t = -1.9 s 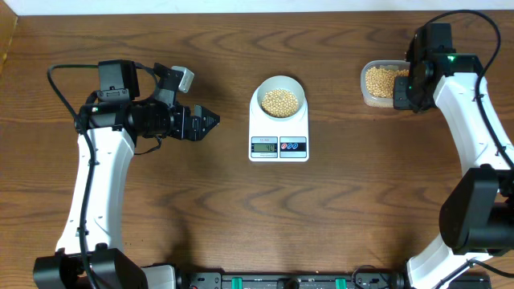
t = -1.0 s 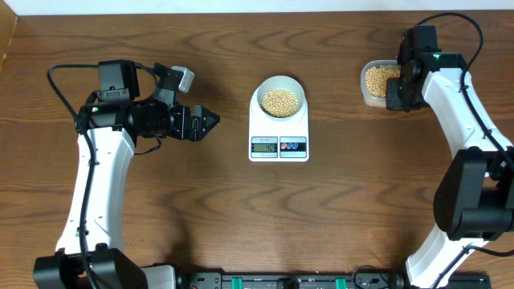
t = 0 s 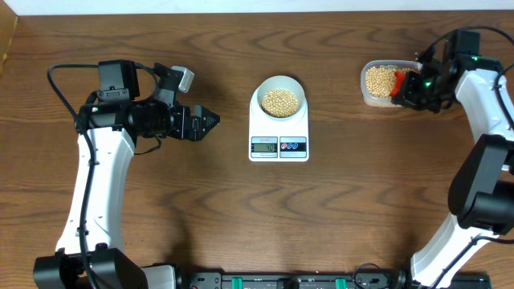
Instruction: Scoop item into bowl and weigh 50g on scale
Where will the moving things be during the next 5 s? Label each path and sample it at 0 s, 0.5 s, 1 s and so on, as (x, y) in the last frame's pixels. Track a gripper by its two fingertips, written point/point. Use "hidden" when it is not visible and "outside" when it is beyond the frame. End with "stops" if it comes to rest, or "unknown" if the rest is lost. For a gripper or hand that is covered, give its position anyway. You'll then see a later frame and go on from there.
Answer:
red measuring scoop: (399, 85) (399, 86) (399, 85) (406, 85) (415, 87) (411, 82) (404, 78) (397, 73) (360, 75) (324, 76) (296, 81)
robot's right gripper: (395, 99)/(395, 99) (394, 100)/(394, 100) (398, 96)/(398, 96) (415, 95)/(415, 95) (420, 97)/(420, 97) (418, 93)/(418, 93) (416, 89)/(416, 89) (400, 84)/(400, 84) (367, 80)/(367, 80) (328, 87)/(328, 87) (305, 92)/(305, 92)

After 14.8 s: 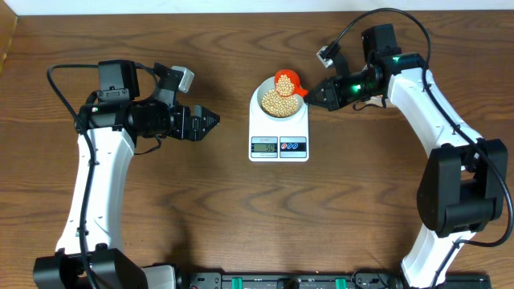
red measuring scoop: (296, 88) (293, 85) (299, 82) (334, 82) (370, 82) (396, 83) (397, 81) (418, 74) (415, 70) (419, 71) (418, 62)
robot's right gripper: (306, 98)/(306, 98) (303, 98)/(303, 98) (306, 89)/(306, 89) (343, 79)/(343, 79) (382, 93)/(382, 93) (406, 94)/(406, 94) (405, 92)/(405, 92) (429, 84)/(429, 84) (419, 85)/(419, 85) (420, 87)/(420, 87) (422, 83)/(422, 83)

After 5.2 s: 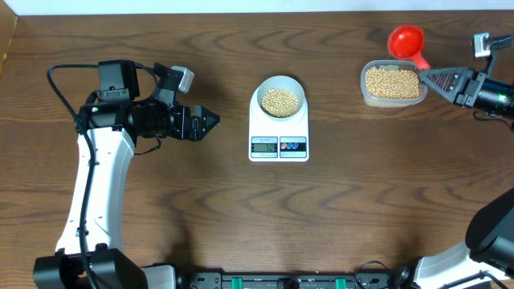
red measuring scoop: (414, 55) (403, 56) (393, 57) (383, 59) (455, 124) hidden (432, 156) (400, 175) (383, 187) (381, 190) (381, 191)
robot's right gripper: (420, 73)/(420, 73) (409, 44)/(409, 44) (401, 32)/(401, 32) (391, 77)/(391, 77) (454, 132)/(454, 132) (511, 218)/(511, 218) (439, 162)/(439, 162) (389, 187)/(389, 187) (374, 199)/(378, 206) (371, 193)/(387, 214) (388, 178)/(407, 200)

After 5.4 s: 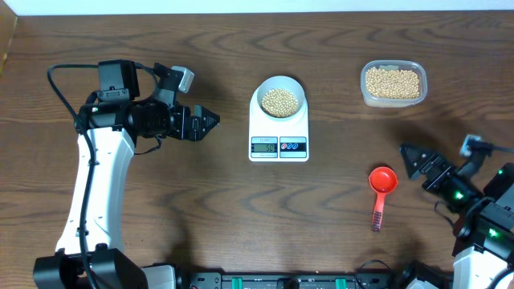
robot's right gripper: (403, 143)/(424, 154) (413, 123)/(440, 109) (413, 122)/(441, 107) (413, 122)/(441, 107) (412, 123)/(442, 107) (412, 123)/(442, 106) (411, 124)/(440, 109) (412, 124)/(440, 109) (415, 134)/(443, 140) (405, 165)/(445, 165) (402, 166)/(443, 167)

